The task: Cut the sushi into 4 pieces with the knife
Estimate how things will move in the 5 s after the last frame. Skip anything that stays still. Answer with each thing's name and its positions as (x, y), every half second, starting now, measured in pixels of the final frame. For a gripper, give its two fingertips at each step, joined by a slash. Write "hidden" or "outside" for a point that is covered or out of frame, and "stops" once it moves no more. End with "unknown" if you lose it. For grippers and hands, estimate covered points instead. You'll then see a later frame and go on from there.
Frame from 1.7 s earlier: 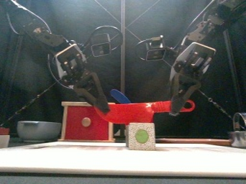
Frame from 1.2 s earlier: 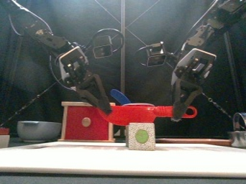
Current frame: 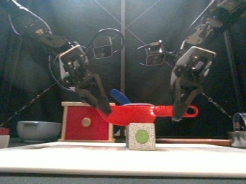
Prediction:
red plastic knife: (145, 114) (145, 114) (146, 116) (146, 126) (147, 134) (146, 134) (145, 133) (144, 132) (143, 117) (145, 107) (147, 104)
left gripper: (109, 114)/(108, 112) (109, 114)/(107, 112) (108, 117)/(107, 115) (107, 128)/(106, 126) (107, 134)/(106, 132) (107, 135)/(106, 133) (108, 135)/(106, 133) (108, 135)/(107, 133) (106, 119)/(105, 117) (106, 107)/(105, 105) (106, 106)/(105, 104)
right gripper: (177, 120)/(176, 118) (178, 121)/(177, 119) (179, 123)/(178, 121) (179, 131)/(178, 129) (181, 141)/(179, 138) (180, 141)/(178, 138) (176, 140)/(175, 138) (173, 139)/(172, 136) (173, 124)/(172, 121) (178, 115)/(177, 112) (181, 111)/(180, 109)

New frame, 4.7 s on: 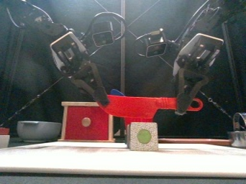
red plastic knife: (146, 106) (147, 106) (147, 109) (148, 110) (150, 112) (148, 112) (149, 112) (150, 111) (151, 111) (150, 116) (150, 122)
left gripper: (106, 106)/(105, 104) (106, 108)/(105, 106) (106, 114)/(105, 113) (106, 114)/(105, 113) (108, 114)/(106, 112) (105, 114)/(105, 112) (106, 114)/(105, 112) (106, 114)/(105, 112) (106, 114)/(105, 112) (105, 121)/(104, 119) (104, 127)/(104, 125)
right gripper: (180, 114)/(179, 112) (182, 112)/(180, 109) (183, 112)/(181, 109) (185, 114)/(183, 112) (187, 119)/(185, 116) (185, 118)/(183, 116) (186, 119)/(184, 116) (187, 119)/(185, 116) (188, 118)/(187, 116) (187, 121)/(185, 119) (188, 128)/(186, 126)

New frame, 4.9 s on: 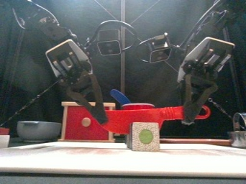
red plastic knife: (150, 118) (151, 134) (151, 134) (150, 134) (149, 134) (148, 134) (148, 125) (149, 111) (152, 103) (155, 107) (157, 109)
left gripper: (105, 124)/(104, 122) (103, 138)/(103, 135) (101, 139)/(101, 137) (101, 140)/(100, 138) (102, 140)/(101, 138) (104, 140)/(103, 138) (105, 132)/(104, 130) (104, 118)/(103, 117) (104, 112)/(103, 110) (107, 115)/(106, 113) (107, 117)/(106, 115)
right gripper: (188, 124)/(186, 122) (190, 142)/(188, 140) (189, 143)/(187, 140) (189, 143)/(187, 140) (186, 142)/(185, 140) (182, 141)/(181, 139) (182, 132)/(181, 130) (184, 117)/(183, 115) (188, 109)/(186, 107) (193, 113)/(191, 111) (196, 116)/(194, 114)

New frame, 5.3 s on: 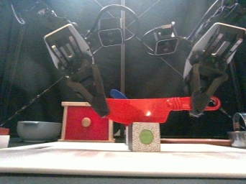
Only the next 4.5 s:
red plastic knife: (156, 109) (157, 109) (155, 118) (155, 130) (155, 133) (156, 134) (155, 134) (155, 134) (154, 132) (157, 124)
left gripper: (106, 117)/(105, 115) (105, 116)/(104, 114) (104, 128)/(102, 125) (102, 140)/(101, 137) (103, 142)/(102, 139) (104, 141)/(103, 139) (104, 141)/(104, 138) (105, 140)/(104, 138) (100, 138)/(100, 135) (102, 124)/(102, 122)
right gripper: (196, 116)/(194, 114) (198, 117)/(196, 115) (197, 125)/(195, 122) (198, 137)/(195, 134) (197, 141)/(195, 138) (196, 142)/(194, 140) (194, 142)/(192, 140) (193, 142)/(191, 139) (193, 139)/(191, 137) (196, 130)/(194, 127)

